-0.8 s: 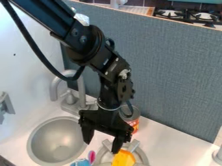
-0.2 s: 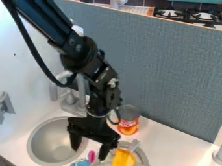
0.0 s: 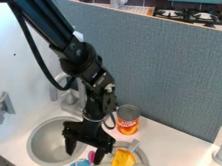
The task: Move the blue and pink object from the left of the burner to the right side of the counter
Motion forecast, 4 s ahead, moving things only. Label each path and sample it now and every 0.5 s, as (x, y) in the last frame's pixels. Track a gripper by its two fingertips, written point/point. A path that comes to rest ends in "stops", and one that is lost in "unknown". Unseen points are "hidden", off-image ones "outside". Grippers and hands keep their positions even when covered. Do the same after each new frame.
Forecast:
blue and pink plush toy: (83, 164) (83, 164) (88, 165) (113, 156) (157, 156) hidden hidden hidden hidden
black robot gripper: (70, 155)/(96, 165) (72, 164)/(96, 165) (83, 165)/(98, 165) (114, 150)/(127, 153) (160, 145)/(173, 150) outside outside outside outside

